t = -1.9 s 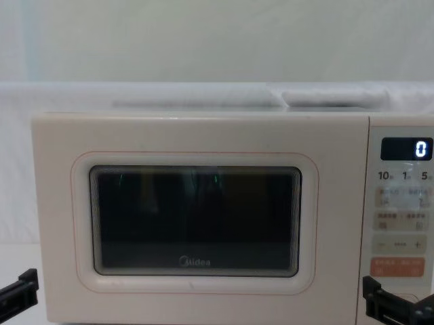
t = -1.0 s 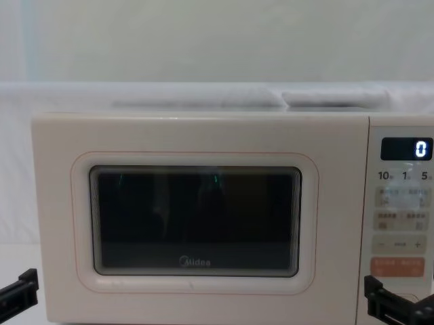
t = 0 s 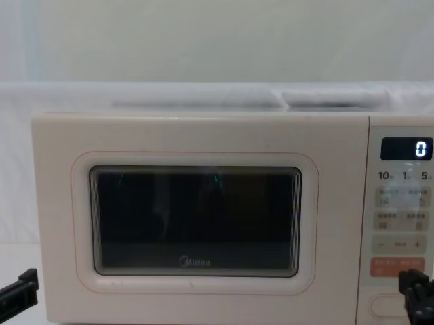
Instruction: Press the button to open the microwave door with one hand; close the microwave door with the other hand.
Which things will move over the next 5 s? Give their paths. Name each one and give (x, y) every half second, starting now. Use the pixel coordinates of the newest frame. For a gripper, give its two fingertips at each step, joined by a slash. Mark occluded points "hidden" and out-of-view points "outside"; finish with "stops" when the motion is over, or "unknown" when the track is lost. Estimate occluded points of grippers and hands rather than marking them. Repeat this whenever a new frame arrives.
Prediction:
right gripper: (404, 278)/(413, 276) (409, 283)/(417, 282) (427, 303)/(433, 301) (422, 303)/(429, 302) (416, 303)/(424, 302) (409, 303)/(417, 302) (401, 302)/(408, 302) (397, 301)/(405, 300) (400, 299)/(408, 298) (405, 298)/(412, 297) (404, 297)/(412, 297)

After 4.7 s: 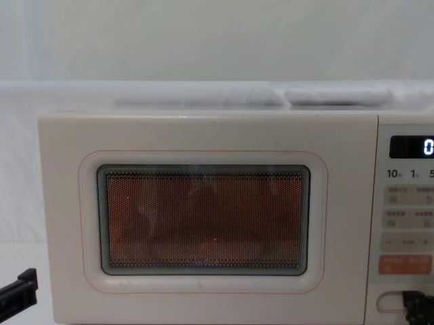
cream microwave door: (208, 218) (203, 218) (199, 219) (197, 218) (196, 218) (195, 218) (113, 240) (31, 261) (11, 261) stops
right gripper: (406, 297)/(414, 297) (403, 297)/(410, 297) (399, 297)/(407, 296) (396, 296)/(403, 295) (393, 295)/(400, 295) (391, 295)/(398, 295) (387, 300)/(395, 299) (384, 305)/(391, 303) (393, 311)/(400, 309) (422, 284)/(428, 282) outside

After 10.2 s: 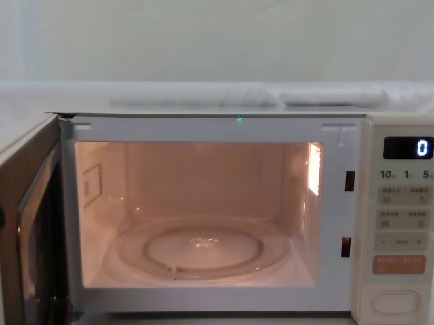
cream microwave door: (14, 261) (14, 261) (14, 261) (15, 261) (29, 261) (93, 264) (158, 267) (181, 261) (193, 254) (204, 246) (207, 240)
left gripper: outside outside outside outside outside outside (125, 162)/(119, 158) (153, 161)/(146, 156) (186, 158)/(180, 154) (217, 156)/(210, 152) (227, 152)/(220, 148)

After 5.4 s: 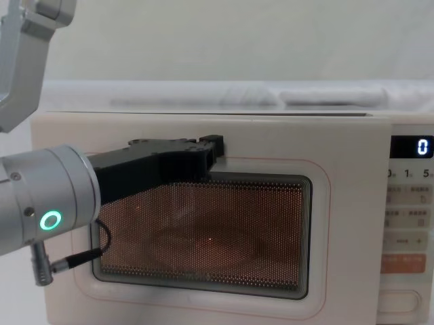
cream microwave door: (207, 234) (207, 231) (206, 227) (207, 223) (207, 220) (205, 219) stops
left gripper: (221, 146)/(214, 143) (226, 141)/(220, 139) (232, 137)/(225, 134) (238, 136)/(232, 133) (242, 134)/(235, 132) (243, 133)/(236, 131) (243, 133)/(236, 130) (217, 114)/(211, 112) (114, 123)/(107, 121) outside outside

